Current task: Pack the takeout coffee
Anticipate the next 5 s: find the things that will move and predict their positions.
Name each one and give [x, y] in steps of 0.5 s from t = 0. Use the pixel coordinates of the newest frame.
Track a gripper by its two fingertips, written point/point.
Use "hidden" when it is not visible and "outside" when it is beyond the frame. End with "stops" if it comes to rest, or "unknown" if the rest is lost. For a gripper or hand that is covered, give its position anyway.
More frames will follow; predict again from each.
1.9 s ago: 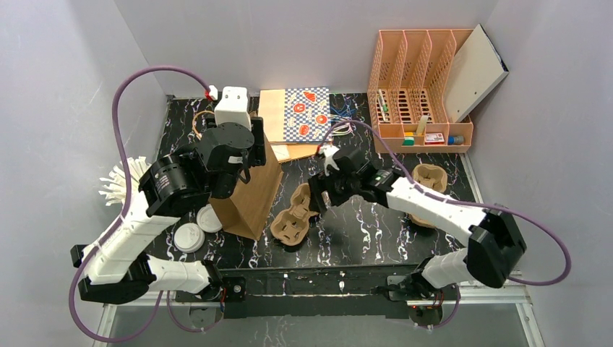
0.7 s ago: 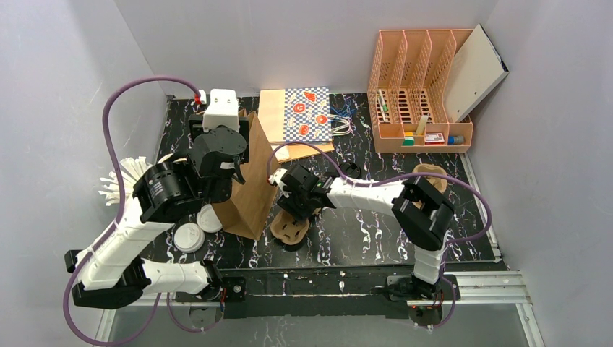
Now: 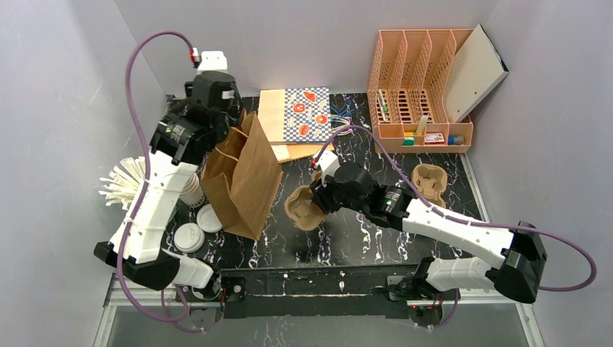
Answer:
brown pulp cup carrier: [309, 197] [311, 192] [308, 183] [297, 170] [280, 172] [276, 184] [288, 197] [295, 200] [296, 202] [318, 197] [343, 187]
brown paper bag: [243, 178] [243, 178] [245, 177] [248, 177] [250, 183] [262, 192] [270, 193] stops
robot's left gripper: [205, 110]/[225, 109] [179, 119]/[202, 114] [197, 128]/[201, 128] [226, 122]/[227, 122] [258, 133]/[259, 133] [285, 157]/[286, 157] [303, 158]/[304, 158] [301, 153]/[302, 153] [297, 152]/[298, 152] [289, 144]/[290, 144] [286, 146]/[287, 146]
robot's right gripper: [312, 198]/[321, 190] [315, 194]/[323, 186] [311, 185]/[319, 176] [292, 169]/[299, 158] [278, 168]/[281, 156] [268, 186]/[268, 176] [284, 202]/[283, 194] [289, 201]/[290, 194] [289, 207]/[291, 201] [303, 203]/[308, 198] [344, 185]/[352, 183]

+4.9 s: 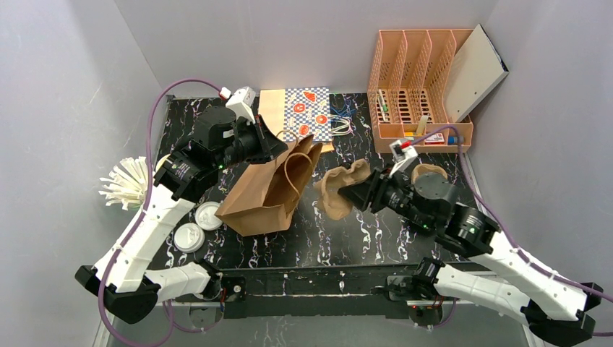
brown pulp cup carrier: [341, 189] [338, 175] [301, 164] [297, 171] [303, 190] [305, 207] [307, 220] [315, 218] [334, 198] [349, 168] [308, 164]
robot's right gripper: [339, 188]/[347, 185] [334, 164]/[342, 158] [298, 164]/[304, 153] [292, 168]/[298, 160] [301, 191]/[307, 186] [305, 216]/[311, 213] [300, 225]/[307, 223] [312, 223]/[318, 219] [337, 196]/[343, 188] [347, 166]/[355, 157] [302, 165]/[309, 155]

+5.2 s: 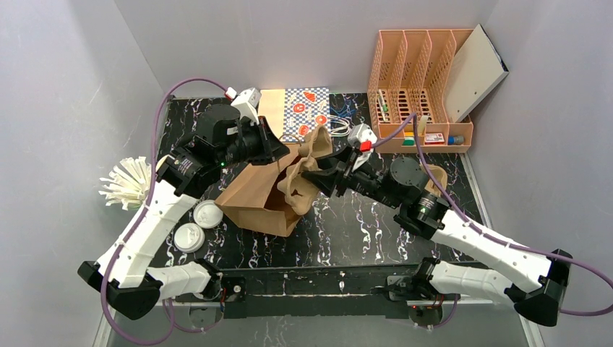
brown pulp cup carrier: [305, 171] [296, 194] [287, 202] [295, 186] [299, 184] [295, 195] [304, 196] [309, 206] [317, 206] stops
brown paper bag: [265, 192] [266, 192] [271, 189] [279, 194] [294, 194] [297, 192] [311, 191] [316, 198] [323, 200] stops
robot's left gripper: [288, 150]/[289, 149] [287, 148]/[288, 148] [285, 145]/[286, 145] [283, 140]/[284, 140] [286, 143]/[287, 143] [286, 136]/[287, 136] [298, 134]/[298, 133] [293, 138]/[293, 137] [299, 138]/[300, 137] [293, 129]/[294, 128] [297, 124]/[298, 124]
robot's right gripper: [302, 170]/[309, 160] [296, 195]/[300, 185] [284, 204]/[287, 198] [292, 186]/[298, 183] [298, 182]/[305, 179] [295, 194]/[305, 187] [307, 193]/[317, 186] [313, 205]/[324, 198] [323, 212]/[333, 207] stops

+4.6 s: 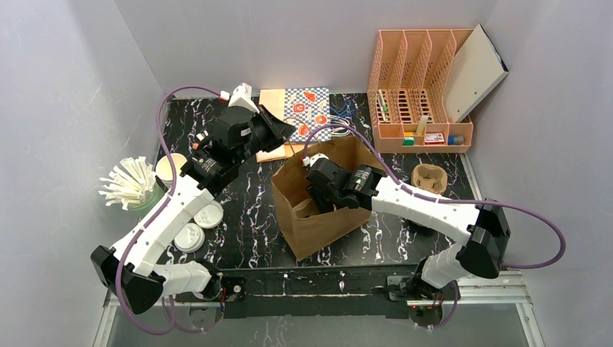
robot's left gripper: [292, 127]/[293, 126] [300, 124]/[301, 123] [302, 125]/[303, 125] [299, 129]/[300, 129] [295, 138]/[296, 138] [295, 140]/[296, 140] [291, 142]/[293, 143] [291, 142]/[292, 142] [291, 141]/[292, 142] [283, 147]/[289, 148] [278, 143]/[289, 147]
robot's right gripper: [322, 213]/[332, 207] [323, 216]/[333, 210] [323, 221]/[332, 215] [321, 225]/[330, 219] [322, 234]/[331, 228] [320, 235]/[329, 230] [318, 237]/[327, 231] [320, 234]/[329, 228] [315, 230]/[334, 218] [315, 224]/[333, 213] [309, 202]/[329, 190]

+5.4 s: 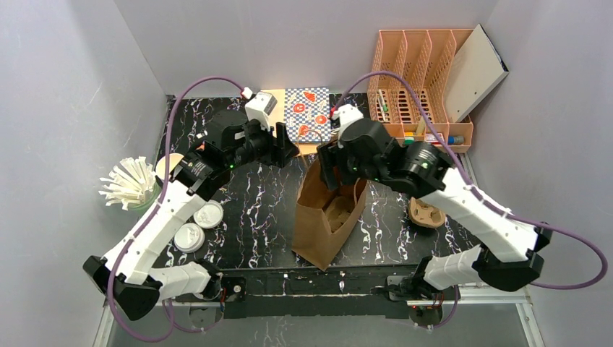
brown pulp cup carrier: [338, 211] [338, 211] [338, 211] [338, 211] [333, 212] [329, 210] [324, 198] [311, 177] [311, 175] [314, 178] [313, 180]
brown paper bag: [329, 205] [329, 204] [329, 203] [329, 203] [329, 203] [328, 200] [322, 190] [310, 174] [314, 180] [317, 173] [313, 169]
robot's left gripper: [283, 144]/[299, 149] [286, 137]/[302, 142] [303, 118]/[320, 122] [317, 123]/[335, 128] [287, 95]/[311, 100] [289, 117]/[312, 123] [296, 143]/[304, 144] [284, 128]/[285, 129] [279, 149]/[280, 149] [280, 133]/[281, 133] [278, 140]/[280, 139]
robot's right gripper: [321, 176]/[345, 165] [349, 151]/[373, 146] [365, 156]/[386, 155] [361, 153]/[379, 154] [358, 152]/[358, 152] [344, 140]/[344, 140] [341, 140]/[341, 140] [337, 124]/[337, 124] [336, 134]/[336, 134] [329, 119]/[329, 119] [319, 119]/[319, 119]

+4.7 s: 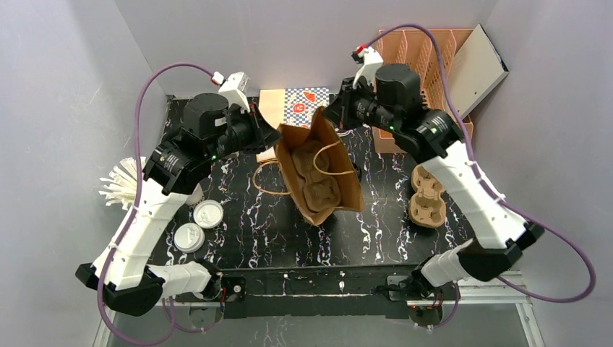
brown pulp cup carrier: [315, 177] [311, 182] [306, 162] [304, 145] stops
brown paper bag: [317, 167] [310, 170] [304, 152] [297, 136] stops
stack of white paper cups: [182, 180] [182, 180] [182, 180] [182, 180] [182, 180] [182, 180] [182, 180] [182, 180] [183, 180] [192, 175] [199, 172]
robot's left gripper: [281, 134]/[282, 134] [269, 131]/[270, 130] [267, 95]/[268, 94] [262, 85]/[268, 80] [236, 65]/[260, 53] [184, 103]/[199, 97] [186, 158]/[198, 155] [182, 162]/[194, 159] [184, 159]/[192, 158] [183, 159]/[185, 159] [179, 149]/[180, 149]
robot's right gripper: [323, 112]/[323, 112] [320, 113]/[320, 113] [318, 90]/[318, 90] [314, 77]/[327, 79] [322, 61]/[345, 64] [330, 81]/[350, 80] [330, 109]/[347, 107] [334, 116]/[350, 112] stops

